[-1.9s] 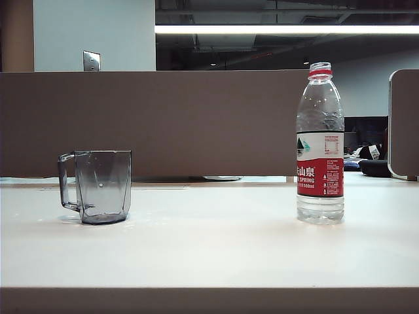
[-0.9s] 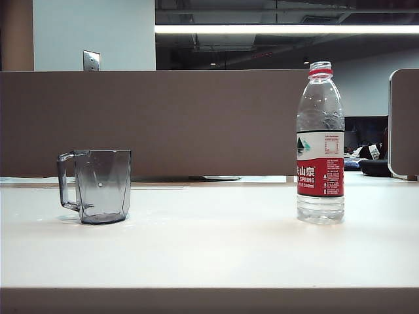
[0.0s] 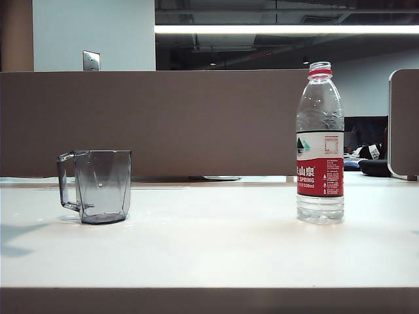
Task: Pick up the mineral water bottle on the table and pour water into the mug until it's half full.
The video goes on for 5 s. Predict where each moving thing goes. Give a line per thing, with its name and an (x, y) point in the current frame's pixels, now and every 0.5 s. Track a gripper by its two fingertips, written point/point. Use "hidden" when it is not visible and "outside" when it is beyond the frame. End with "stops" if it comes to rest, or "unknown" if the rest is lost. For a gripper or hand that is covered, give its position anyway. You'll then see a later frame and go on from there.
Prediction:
clear water bottle with red label: (320, 144) (320, 144) (320, 144) (320, 144) (320, 144) (319, 140) (319, 111) (291, 92) (240, 76) (200, 102) (196, 107)
robot's right gripper: outside (366, 63)/(417, 77) (336, 151)/(380, 156) (310, 174)/(351, 179) (298, 161)/(337, 167) (296, 169)/(334, 174) (303, 155)/(330, 159) (280, 107)/(305, 106) (243, 98)/(264, 85) (211, 128)/(223, 106) (219, 128)/(225, 103)

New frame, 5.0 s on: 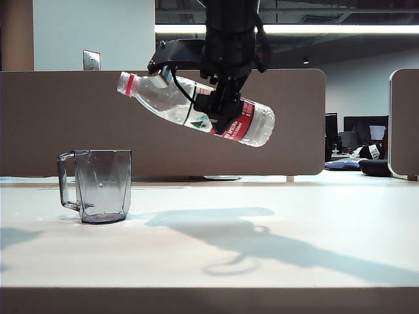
clear water bottle with red label: (196, 107) (193, 115) (188, 120) (178, 120) (176, 118) (191, 118) (191, 118) (193, 121) (197, 123) stops
robot's right gripper: (220, 130)/(226, 104) (217, 129)/(221, 102) (214, 141)/(216, 113) (206, 135)/(205, 107) (202, 133)/(199, 105) (217, 133)/(215, 105) (217, 133)/(216, 105) (219, 134)/(217, 108) (225, 138)/(222, 111) stops

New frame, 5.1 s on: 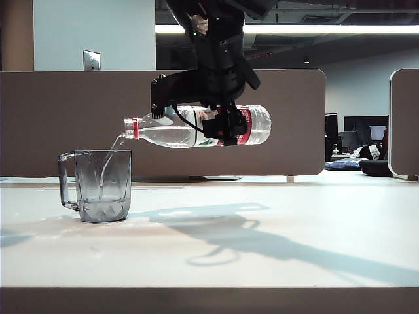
clear water bottle with red label: (198, 126) (200, 126) (198, 122) (195, 109) (234, 97) (261, 113) (281, 128) (285, 145) stops
robot's right gripper: (225, 140)/(221, 114) (227, 139)/(222, 113) (226, 138)/(222, 111) (216, 128)/(219, 103) (215, 103)/(238, 93) (250, 137)/(276, 135) (264, 156)/(293, 158) (263, 167)/(303, 169) (261, 154)/(308, 157) (299, 117)/(351, 120) (382, 34)/(414, 41)

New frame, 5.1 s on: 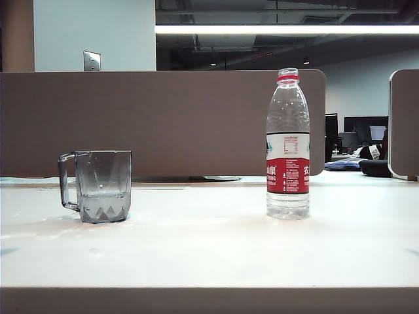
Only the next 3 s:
robot's right gripper: (395, 24)/outside outside outside outside outside outside outside

